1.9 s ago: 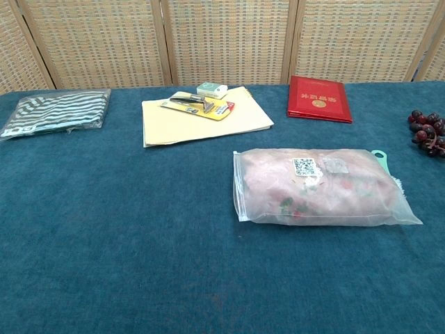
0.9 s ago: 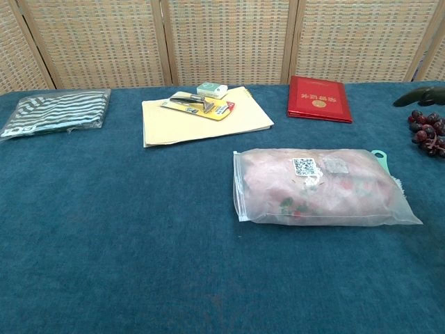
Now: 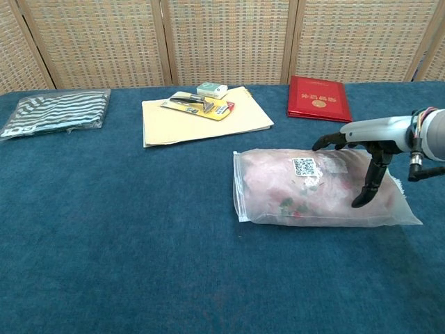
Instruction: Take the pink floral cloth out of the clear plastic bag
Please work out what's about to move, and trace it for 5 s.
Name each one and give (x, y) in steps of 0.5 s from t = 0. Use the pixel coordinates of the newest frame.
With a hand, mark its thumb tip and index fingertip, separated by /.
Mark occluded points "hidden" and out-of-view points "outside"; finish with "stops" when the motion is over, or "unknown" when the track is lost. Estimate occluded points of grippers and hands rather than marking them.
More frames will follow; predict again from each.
clear plastic bag with QR label: (321, 187) (321, 192) (268, 156) (214, 102) (201, 79) (204, 97) (202, 94) (201, 94) (204, 97) (203, 105) (187, 140)
pink floral cloth: (318, 185) (318, 189) (265, 154) (212, 99) (199, 77) (202, 95) (201, 93) (204, 93) (207, 96) (206, 104) (192, 139)
left robot hand: outside outside (8, 127)/(36, 45) (84, 86)/(112, 37) (99, 86)/(120, 42) (115, 89)/(137, 45) (118, 99)/(143, 52) (130, 102)/(162, 55) (138, 103)/(170, 63) (141, 106)/(173, 71) (138, 122)/(168, 94)
right robot hand: (353, 205)/(313, 149) (340, 204)/(314, 160) (284, 158)/(266, 121) (232, 104)/(222, 65) (222, 84)/(218, 40) (223, 99)/(215, 57) (221, 97)/(213, 55) (217, 96)/(209, 54) (215, 96)/(206, 54) (219, 106)/(209, 64) (256, 151)/(222, 85)

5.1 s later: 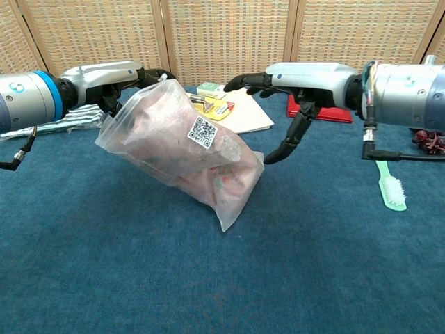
clear plastic bag with QR label: (184, 148) (168, 145) (178, 143) (182, 142) (185, 143) (186, 144) (185, 143) stops
pink floral cloth: (188, 148) (173, 143) (184, 141) (188, 141) (191, 141) (191, 142) (189, 142) stops
left robot hand: (138, 126)/(167, 99) (123, 122)/(151, 96) (136, 118)/(165, 92) (142, 116)/(170, 90) (144, 117)/(173, 91) (142, 118)/(170, 92) (138, 117)/(167, 91) (136, 117)/(165, 91) stops
right robot hand: (265, 161)/(225, 90) (321, 170)/(267, 108) (319, 221)/(252, 194) (277, 223)/(210, 209) (261, 219)/(200, 207) (257, 216)/(207, 207) (250, 216)/(214, 210) (243, 216)/(219, 211) (239, 215)/(222, 212) stops

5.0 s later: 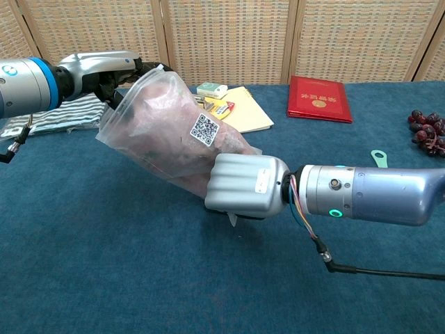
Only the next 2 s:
clear plastic bag with QR label: (181, 143) (189, 135) (235, 138) (284, 148) (292, 148)
pink floral cloth: (186, 141) (185, 131) (128, 103) (45, 98) (56, 127)
left robot hand: (135, 116)/(163, 90) (133, 106)/(159, 81) (72, 75)/(95, 48) (1, 57)/(23, 27) (6, 56)/(25, 22)
right robot hand: (236, 215)/(222, 212) (253, 205)/(238, 202) (312, 185)/(297, 182) (364, 165)/(349, 162) (374, 164)/(359, 161)

